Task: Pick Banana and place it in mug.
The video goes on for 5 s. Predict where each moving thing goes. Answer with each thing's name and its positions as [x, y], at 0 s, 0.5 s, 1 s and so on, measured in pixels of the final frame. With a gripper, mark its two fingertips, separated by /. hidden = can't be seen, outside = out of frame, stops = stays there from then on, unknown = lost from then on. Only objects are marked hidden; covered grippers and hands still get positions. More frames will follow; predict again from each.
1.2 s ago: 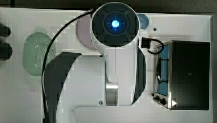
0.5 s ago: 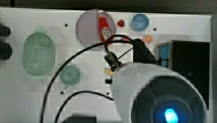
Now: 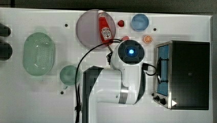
peeled toy banana: hidden [112, 73] [112, 73] [112, 73] hidden [118, 76] [119, 65] [100, 68] [81, 71] [63, 74] [66, 74]
gripper: [123, 77]/[112, 62] [120, 80]/[111, 68] [119, 77]/[111, 66] [116, 79]/[110, 70] [114, 75]/[111, 70] [122, 79]/[118, 73] [123, 69]/[119, 62] [88, 82]/[83, 75] [58, 87]/[54, 81] [59, 82]/[56, 76] [70, 82]/[66, 74]

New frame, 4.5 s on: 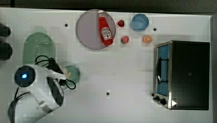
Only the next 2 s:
peeled toy banana: [63, 74] [66, 74] [70, 75] stops
gripper: [59, 82]/[56, 76] [69, 82]/[66, 74] [67, 84]/[61, 70] [72, 80]/[65, 64] [105, 69]/[95, 48]

